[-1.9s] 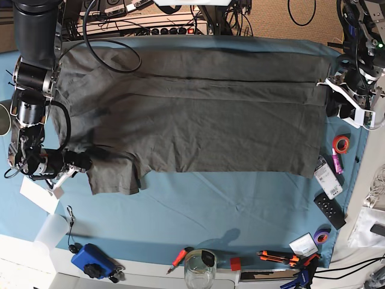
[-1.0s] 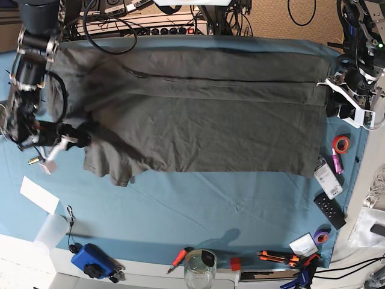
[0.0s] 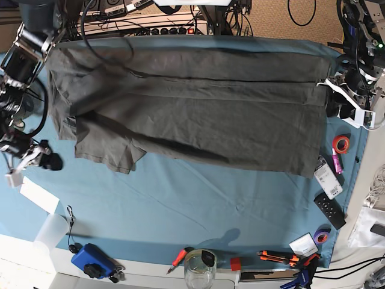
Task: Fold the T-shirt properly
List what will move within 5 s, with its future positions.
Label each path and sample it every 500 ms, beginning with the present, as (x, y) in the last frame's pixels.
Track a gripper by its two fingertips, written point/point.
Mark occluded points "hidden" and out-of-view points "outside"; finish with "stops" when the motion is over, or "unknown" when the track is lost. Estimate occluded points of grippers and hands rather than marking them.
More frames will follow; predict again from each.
robot's left gripper: (341, 119)/(329, 118) (341, 119)/(329, 118) (340, 119)/(329, 118) (342, 125)/(331, 124) (319, 152)/(307, 150) (319, 168)/(308, 167) (313, 162)/(302, 162) (308, 168)/(300, 169) (305, 170)/(303, 170) (306, 183)/(305, 183) (306, 174)/(305, 174)
robot's right gripper: (65, 159)/(58, 159) (70, 157)/(63, 155) (84, 149)/(77, 145) (96, 153)/(89, 150) (96, 153)/(89, 149) (96, 152)/(89, 149) (96, 152)/(89, 149) (96, 152)/(89, 149) (92, 151)/(92, 150) (89, 164)/(89, 164) (84, 170)/(83, 169)

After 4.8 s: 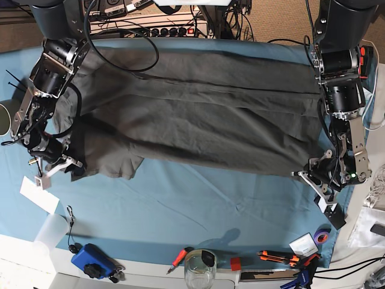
dark grey T-shirt: (186, 111) (185, 113) (183, 112) (183, 104) (182, 99) (182, 95) (182, 91) (181, 89) (180, 87) stops
robot's left gripper: (306, 177)/(305, 177) (306, 178)/(305, 178) (313, 174)/(312, 174) (313, 162)/(312, 162) (311, 150)/(310, 150) (311, 147)/(310, 147) (310, 131)/(309, 131) (320, 131)/(319, 131) (318, 116)/(317, 115) (317, 107)/(316, 107) (316, 96)/(315, 96)
robot's right gripper: (86, 167)/(86, 166) (83, 172)/(83, 172) (65, 172)/(65, 172) (68, 157)/(68, 157) (69, 150)/(69, 150) (63, 140)/(63, 140) (60, 123)/(60, 123) (62, 118)/(62, 118) (61, 101)/(61, 101) (62, 89)/(61, 89) (62, 79)/(62, 79)

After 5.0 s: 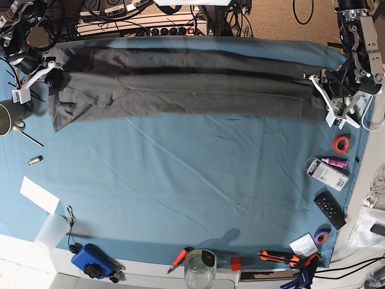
dark grey T-shirt: (179, 84) (179, 84) (179, 84) (179, 84) (179, 84) (179, 84) (173, 83) (166, 83) (158, 82) (144, 82) (142, 82)
robot's left gripper: (316, 96)/(315, 96) (323, 97)/(310, 94) (331, 109)/(316, 104) (331, 104)/(314, 101) (322, 102)/(306, 101) (316, 101)/(313, 101) (317, 102)/(315, 101) (280, 107)/(278, 105) (213, 91)/(211, 89) (163, 98)/(160, 95) (137, 94)/(134, 91)
robot's right gripper: (62, 80)/(62, 80) (67, 72)/(61, 72) (70, 74)/(64, 75) (70, 74)/(63, 74) (70, 74)/(63, 74) (69, 75)/(62, 75) (69, 75)/(62, 75) (68, 76)/(61, 76) stops

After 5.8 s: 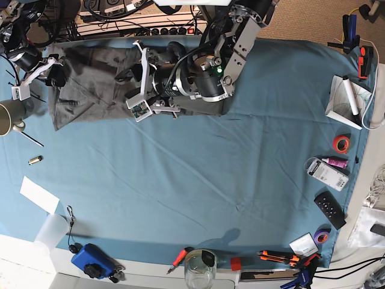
dark grey T-shirt: (138, 82) (138, 82) (138, 82) (138, 82) (138, 82) (138, 82) (138, 82) (138, 82) (138, 82) (138, 83) (132, 91)
robot's left gripper: (125, 95)/(116, 80) (148, 95)/(146, 93) (169, 93)/(169, 93) (171, 98)/(171, 98) (180, 94)/(180, 93) (180, 91)/(180, 90) (185, 90)/(184, 90) (202, 96)/(201, 95) (202, 94)/(201, 93) (206, 85)/(206, 84) (217, 86)/(216, 85)
robot's right gripper: (66, 78)/(59, 78) (65, 82)/(59, 82) (63, 91)/(56, 91) (62, 93)/(55, 93) (34, 101)/(27, 100) (36, 98)/(25, 97) (54, 103)/(46, 100) (61, 96)/(54, 93) (67, 84)/(61, 81) (82, 85)/(80, 84) (76, 101)/(75, 101)

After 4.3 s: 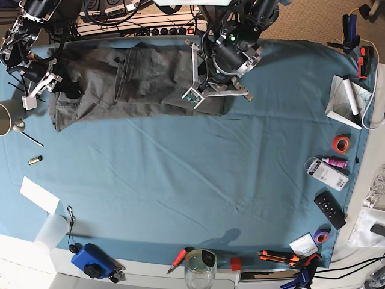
dark grey T-shirt: (138, 82) (138, 84) (122, 100) (115, 109) (114, 111) (120, 110) (132, 105) (141, 98) (145, 97) (147, 96) (149, 95)
robot's left gripper: (203, 86)/(203, 86) (213, 83)/(212, 83) (216, 86)/(216, 86) (216, 88)/(216, 87) (242, 105)/(241, 105) (280, 114)/(280, 114) (309, 112)/(308, 112) (308, 109)/(308, 109) (308, 110)/(308, 110) (308, 110)/(308, 110) (308, 106)/(307, 106)
robot's right gripper: (83, 87)/(78, 86) (81, 90)/(79, 90) (67, 120)/(65, 120) (52, 136)/(51, 136) (58, 147)/(57, 146) (82, 145)/(81, 145) (104, 119)/(103, 120) (128, 105)/(127, 106) (142, 91)/(141, 93) (146, 89)/(145, 91) (143, 87)/(138, 93)

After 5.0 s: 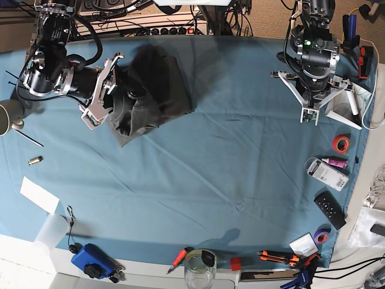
dark grey T-shirt: (149, 95) (150, 90) (150, 91) (147, 98) (146, 102) (144, 100) stops
robot's left gripper: (308, 106)/(307, 106) (308, 106)/(308, 106) (299, 105)/(299, 105) (289, 104)/(288, 104) (288, 105)/(287, 104) (288, 104)/(287, 104) (295, 103)/(294, 103) (315, 93)/(315, 93) (331, 60)/(330, 60) (322, 18)/(322, 18) outside
robot's right gripper: (143, 87)/(138, 93) (149, 94)/(145, 102) (120, 112)/(120, 112) (126, 91)/(126, 92) (130, 108)/(130, 108) (144, 127)/(144, 128) (111, 130)/(111, 130) (76, 98)/(76, 98) (96, 49)/(95, 49) outside outside

